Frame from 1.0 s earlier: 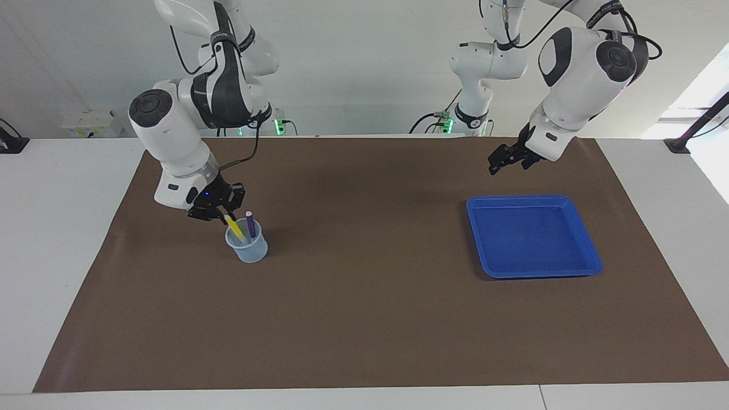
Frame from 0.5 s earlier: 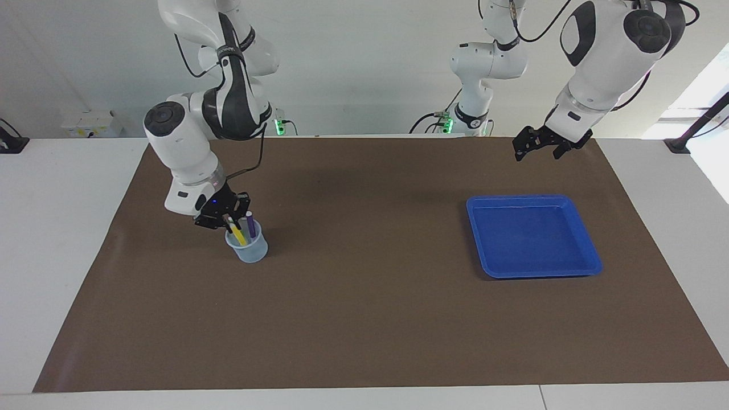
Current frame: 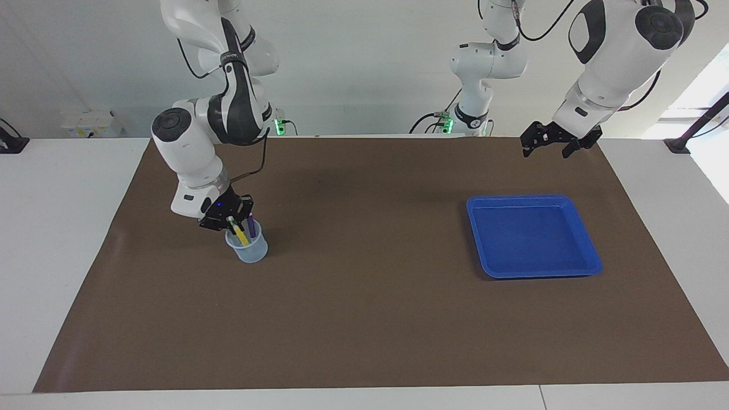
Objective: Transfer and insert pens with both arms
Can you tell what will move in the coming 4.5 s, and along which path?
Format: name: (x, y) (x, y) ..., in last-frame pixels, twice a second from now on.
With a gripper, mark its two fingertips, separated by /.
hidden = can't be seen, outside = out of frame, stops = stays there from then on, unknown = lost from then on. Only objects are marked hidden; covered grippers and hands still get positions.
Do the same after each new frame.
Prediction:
robot's right gripper: (235, 233)/(241, 230) (235, 232)/(242, 230) (227, 235)/(249, 224) (214, 225)/(246, 211) (196, 188)/(234, 170) (177, 163)/(219, 150) (147, 161)/(190, 154) (140, 153)/(184, 147) (147, 151)/(191, 146) (143, 146)/(186, 142)

